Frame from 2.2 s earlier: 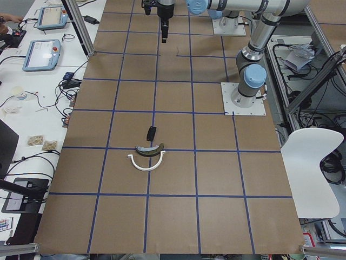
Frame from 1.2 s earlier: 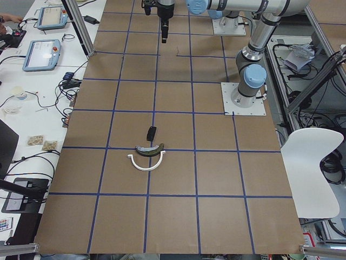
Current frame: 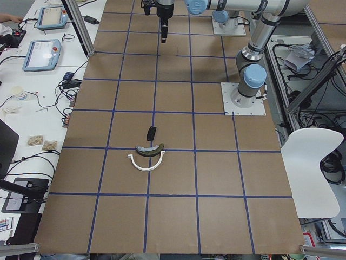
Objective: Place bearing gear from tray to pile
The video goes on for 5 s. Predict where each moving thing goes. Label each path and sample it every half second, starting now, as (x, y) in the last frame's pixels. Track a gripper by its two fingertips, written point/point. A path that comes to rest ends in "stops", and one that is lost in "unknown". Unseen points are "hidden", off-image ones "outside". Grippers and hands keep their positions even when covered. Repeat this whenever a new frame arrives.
small black bearing gear: hidden hidden hidden hidden (165, 56) (162, 53) (159, 50) (158, 49) (158, 49) (158, 50) (159, 51)
robot's left gripper: (164, 43)/(163, 33) (164, 43)/(163, 33) (164, 44)/(163, 33) (164, 44)/(163, 33) (164, 44)/(164, 33) (163, 44)/(163, 33) (164, 43)/(163, 32) (160, 39)/(158, 29) (157, 44)/(154, 35) (158, 50)/(151, 43) (158, 53)/(153, 45)
robot's right gripper: outside outside (172, 1)/outside (171, 32)/(172, 30) (170, 47)/(171, 45) (165, 42)/(168, 37) (166, 12)/(169, 7) outside outside outside outside

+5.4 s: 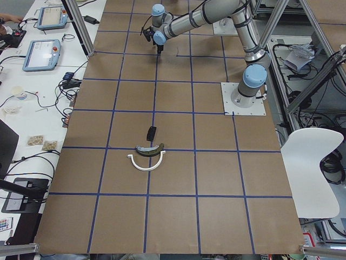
small black bearing gear: (159, 53) (159, 52) (158, 51) (155, 59) (149, 75) (153, 96) (163, 121) (168, 130) (170, 130) stops
robot's left gripper: (160, 54)/(155, 46) (162, 54)/(158, 48) (161, 53)/(159, 51) (157, 50)/(156, 48) (149, 64)/(148, 61) (152, 103)/(152, 99) (165, 127)/(166, 123) (169, 130)/(169, 126) (162, 131)/(162, 124) (152, 113)/(152, 105) (149, 85)/(148, 78)
robot's right gripper: outside outside outside outside outside (170, 17)/(170, 16) (166, 47)/(166, 46) (165, 52)/(166, 48) (159, 30)/(163, 24) (162, 0)/outside outside

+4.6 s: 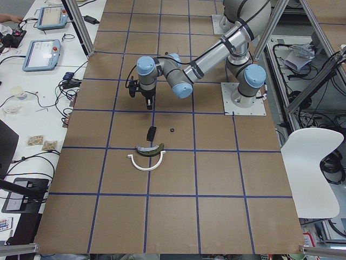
small black bearing gear: hidden hidden hidden (167, 55) (167, 56) (166, 56) (165, 55) (163, 55) (158, 71) (152, 90) (156, 109)
robot's left gripper: (151, 110)/(150, 102) (149, 82)/(149, 75) (158, 63)/(157, 55) (167, 56)/(164, 47) (168, 56)/(165, 48) (167, 57)/(165, 50) (167, 57)/(166, 54) (164, 56)/(163, 53) (154, 69)/(154, 65) (153, 91)/(154, 87) (164, 119)/(164, 115)

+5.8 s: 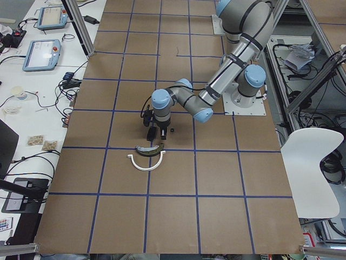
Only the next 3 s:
small black bearing gear: (163, 138) (167, 137) (169, 135) stops
robot's left gripper: (165, 135)/(165, 131) (169, 135)/(169, 130) (169, 136)/(170, 127) (157, 118)/(158, 105) (149, 63)/(150, 52) (160, 42)/(161, 32) (163, 37)/(164, 26)

